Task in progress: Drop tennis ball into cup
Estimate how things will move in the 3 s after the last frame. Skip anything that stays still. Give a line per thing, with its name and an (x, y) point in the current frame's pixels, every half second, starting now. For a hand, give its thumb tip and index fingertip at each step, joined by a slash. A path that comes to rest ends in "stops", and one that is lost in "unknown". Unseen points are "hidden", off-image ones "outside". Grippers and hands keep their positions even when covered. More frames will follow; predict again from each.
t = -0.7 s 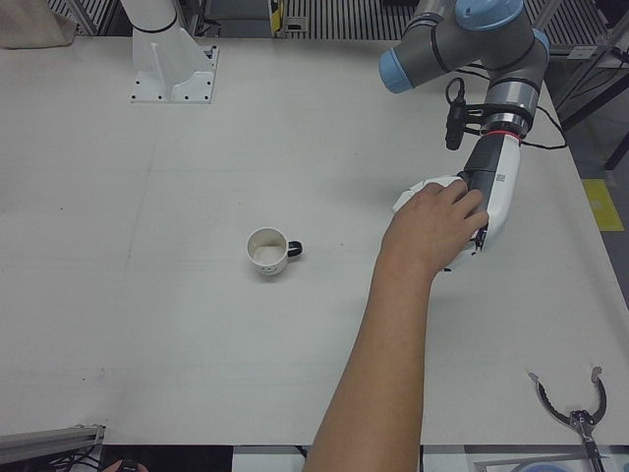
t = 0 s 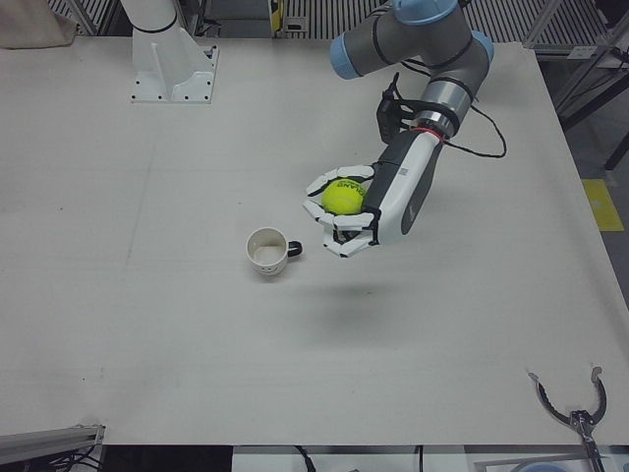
yellow tennis ball: (343, 199) (314, 196) (286, 193) (258, 191) (264, 230) (268, 255) (267, 255)
white five-fingered robot hand: (308, 194)/(305, 204) (283, 190)/(277, 200) (258, 187)/(250, 197) (233, 183)/(223, 194) (239, 188)/(224, 231) (249, 191)/(235, 256) (265, 191)/(262, 262)

